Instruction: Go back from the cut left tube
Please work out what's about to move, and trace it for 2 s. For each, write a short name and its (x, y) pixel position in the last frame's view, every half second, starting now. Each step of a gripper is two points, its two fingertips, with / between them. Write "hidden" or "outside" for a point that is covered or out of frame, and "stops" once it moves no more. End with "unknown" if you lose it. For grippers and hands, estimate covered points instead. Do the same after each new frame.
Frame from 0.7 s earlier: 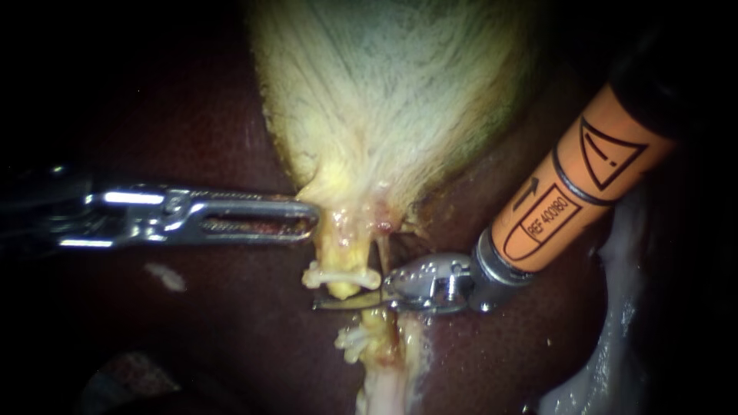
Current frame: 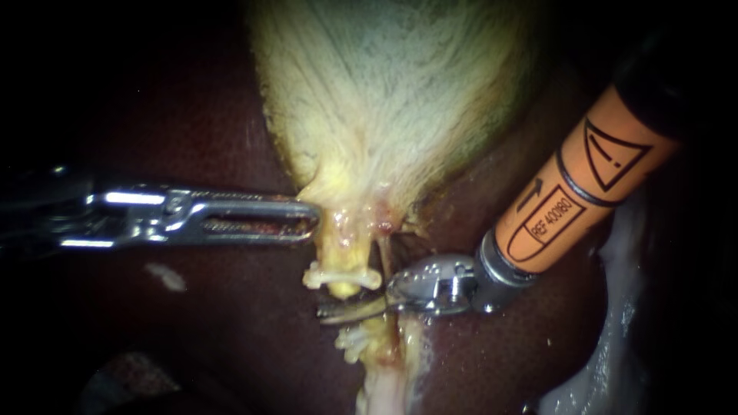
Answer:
left forceps gripper: (318, 212)/(315, 227) (318, 212)/(315, 227) (318, 212)/(315, 227) (318, 212)/(315, 227) (344, 221)/(339, 237)
right scissors gripper: (317, 310)/(321, 322) (327, 301)/(334, 345) (376, 293)/(388, 345) (438, 256)/(451, 315) (454, 239)/(467, 302)

